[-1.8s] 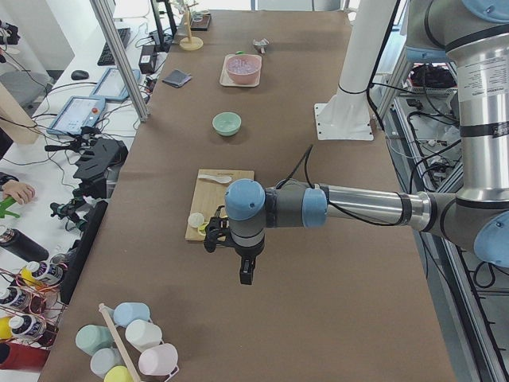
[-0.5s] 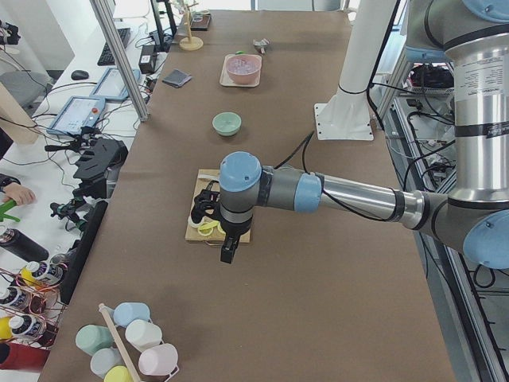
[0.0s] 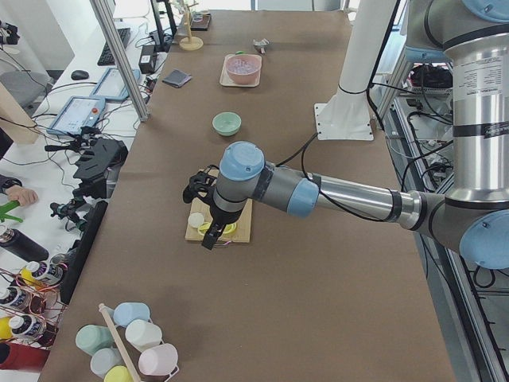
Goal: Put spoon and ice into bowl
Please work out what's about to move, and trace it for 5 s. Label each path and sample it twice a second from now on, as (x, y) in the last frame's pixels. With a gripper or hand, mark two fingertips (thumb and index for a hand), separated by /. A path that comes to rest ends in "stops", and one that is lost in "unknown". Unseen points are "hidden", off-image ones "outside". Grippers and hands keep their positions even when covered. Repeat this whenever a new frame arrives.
white spoon: hidden hidden hidden hidden (216, 178) (216, 178) (216, 178) (216, 176) (216, 173) (216, 170) (214, 144)
person's hand: (22, 205)/(31, 203) (28, 195)/(36, 194) (31, 190)/(39, 189) (34, 185)/(42, 185) (36, 180)/(45, 180) (36, 179)/(45, 180) (36, 180)/(45, 181) (31, 183)/(40, 183) (27, 186)/(35, 185) (23, 189)/(31, 187) (5, 207)/(13, 206)
robot's left gripper: (210, 245)/(225, 221) (207, 235)/(224, 211) (204, 199)/(222, 180) (211, 184)/(222, 164) (215, 179)/(221, 161) (212, 182)/(217, 166) (211, 183)/(216, 170) (212, 182)/(216, 173) (213, 180)/(215, 175) (213, 172)/(215, 169) (213, 145)/(213, 142)
robot's right gripper: outside outside (254, 11)/(250, 7) (248, 34)/(247, 28) (245, 44)/(246, 36) (245, 51)/(248, 42) (245, 53)/(248, 44) stops

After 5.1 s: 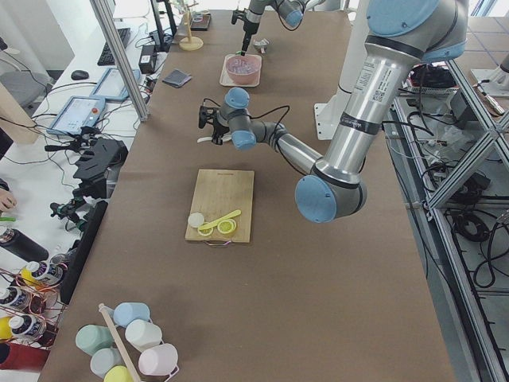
white spoon: (214, 139) (221, 129) (224, 123) (220, 127) stops
person's hand: (2, 210)/(10, 209) (2, 212)/(10, 212) (3, 210)/(11, 210) (9, 199)/(17, 198) (11, 197)/(18, 197) (13, 195)/(20, 195) (14, 193)/(21, 194) (16, 192)/(23, 193) (17, 193)/(24, 194) stops
robot's left gripper: (214, 141)/(214, 138) (224, 124)/(223, 120) (227, 123)/(226, 119) (228, 125)/(227, 111) (219, 132)/(222, 115) (215, 140)/(220, 123) stops
robot's right gripper: (244, 56)/(246, 47) (238, 62)/(240, 53) (238, 63)/(240, 55) (238, 64)/(240, 56) (240, 63)/(242, 54) (240, 64)/(242, 55) (239, 65)/(241, 57) stops

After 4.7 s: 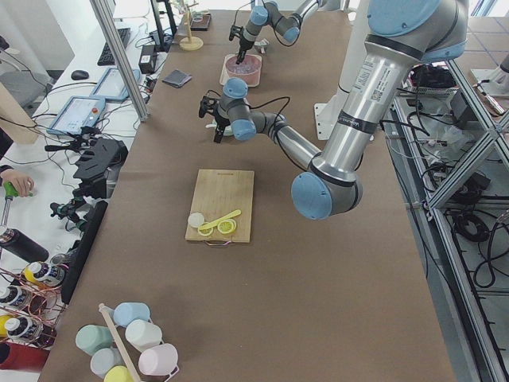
clear ice cube: (238, 64) (236, 63) (234, 63) (231, 68) (228, 74) (228, 91) (228, 106) (232, 117) (234, 122) stops
robot's left gripper: (216, 141)/(220, 124) (216, 142)/(220, 125) (212, 141)/(218, 125) (187, 157)/(198, 140) (159, 203)/(175, 183) (161, 262)/(174, 235) (172, 284)/(184, 256) (174, 286)/(186, 258) (179, 289)/(191, 261) (186, 294)/(197, 265) (208, 289)/(214, 259)
robot's right gripper: (239, 64)/(240, 59) (239, 64)/(239, 60) (236, 64)/(236, 60) (230, 68)/(230, 64) (229, 75)/(230, 72) (230, 90)/(230, 87) (228, 109)/(229, 105) (233, 120)/(233, 115) (235, 123)/(236, 115) (229, 116)/(232, 105) (218, 89)/(222, 79)

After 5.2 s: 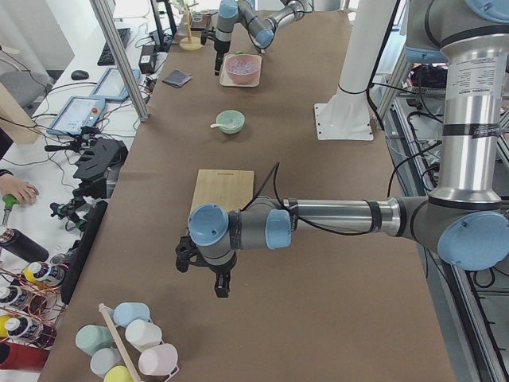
robot's left gripper: (225, 289)/(228, 259) (237, 285)/(235, 255) (236, 284)/(235, 254) (236, 284)/(235, 254) (233, 283)/(234, 253) (231, 280)/(234, 251) (231, 279)/(234, 250) (231, 280)/(234, 250) (231, 282)/(234, 252) stops
robot's right gripper: (218, 77)/(220, 67) (220, 47)/(220, 37) (234, 20)/(233, 12) (264, 13)/(263, 6) (268, 9)/(267, 1) stops

